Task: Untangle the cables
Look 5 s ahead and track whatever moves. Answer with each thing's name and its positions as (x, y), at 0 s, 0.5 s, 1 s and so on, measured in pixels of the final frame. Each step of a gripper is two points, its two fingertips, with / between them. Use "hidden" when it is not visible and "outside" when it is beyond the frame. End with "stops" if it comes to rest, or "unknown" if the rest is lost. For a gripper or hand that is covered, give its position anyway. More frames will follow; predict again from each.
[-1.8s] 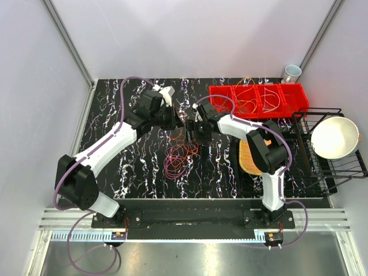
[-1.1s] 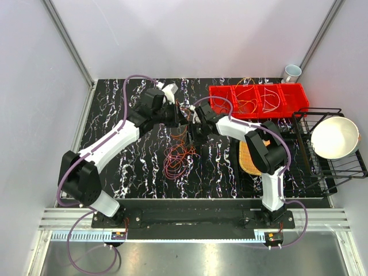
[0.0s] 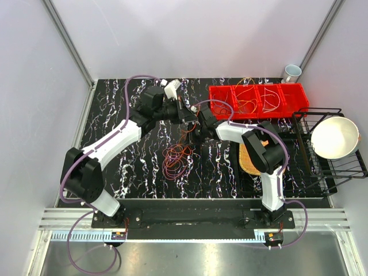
orange cable: (182, 144) (191, 118) (199, 92) (222, 78) (252, 76) (275, 74) (280, 78) (279, 89) (279, 92) stops
left gripper: (197, 119)/(197, 117) (172, 130)/(176, 124) (148, 141)/(155, 131) (145, 158)/(151, 148) (146, 159)/(151, 149) (146, 159)/(151, 150) (146, 159)/(151, 150) (147, 159)/(152, 150) (147, 159)/(152, 150) (148, 159)/(153, 150) (158, 158)/(162, 150)
right gripper: (189, 142)/(192, 144) (199, 113)/(201, 115) (208, 85)/(210, 87) (232, 69)/(234, 71) (255, 67)/(257, 69) (268, 67)/(271, 68) (264, 72)/(267, 73) (259, 77)/(263, 78) (257, 78)/(264, 80) (248, 78)/(259, 81) (221, 105)/(234, 108)

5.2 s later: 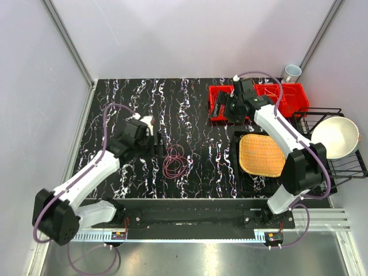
pink cable: (175, 162) (175, 162) (175, 162) (176, 162) (182, 152) (187, 145) (189, 147) (191, 149) (192, 150) (198, 150) (196, 152)
left gripper: (162, 158)/(166, 151) (174, 161)/(176, 152) (172, 160)/(177, 156) (172, 159)/(175, 157) (177, 143)/(180, 142) (182, 132)/(184, 130) (182, 132)/(184, 131) (183, 133)/(184, 132) (186, 132)/(187, 130) (192, 132)/(193, 130) (196, 136)/(197, 134)
right gripper: (212, 116)/(225, 120) (212, 121)/(225, 125) (213, 127)/(226, 130) (214, 130)/(227, 133) (214, 128)/(227, 132) (213, 124)/(226, 130) (209, 121)/(224, 129) (206, 119)/(221, 127) (201, 123)/(216, 131) (194, 129)/(208, 136) (196, 126)/(205, 132)

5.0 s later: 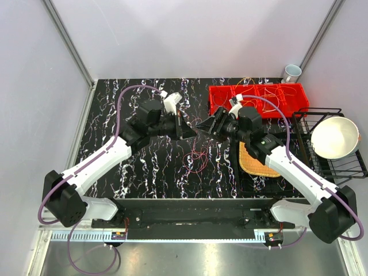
pink cable: (196, 152) (199, 152) (210, 122) (220, 86) (219, 87) (226, 87) (226, 90) (223, 96) (222, 100) stops
left gripper: (196, 135)/(197, 133) (192, 141)/(200, 137) (172, 152)/(181, 144) (147, 163)/(155, 153) (144, 166)/(152, 155) stops
right gripper: (195, 126)/(205, 133) (199, 122)/(203, 126) (207, 90)/(209, 91) (217, 50)/(218, 52) (221, 48)/(222, 50) (232, 42)/(233, 43) (233, 46)/(234, 48) (227, 67)/(228, 69) (223, 82)/(224, 84) (223, 89)/(225, 90) (221, 89)/(228, 93)

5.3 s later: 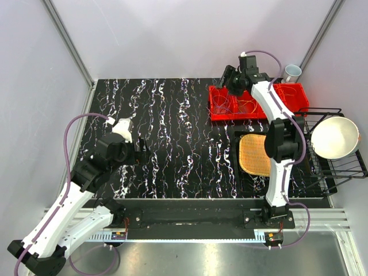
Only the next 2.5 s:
left gripper: (144, 164)/(151, 154) (144, 163)/(151, 153) (138, 153)/(147, 147) (108, 144)/(138, 143) (102, 137)/(134, 140) (103, 138)/(136, 141)
right gripper: (219, 86)/(229, 92) (220, 101)/(231, 106) (231, 128)/(241, 133) (236, 132)/(246, 136) (240, 138)/(250, 142) (245, 134)/(255, 139)

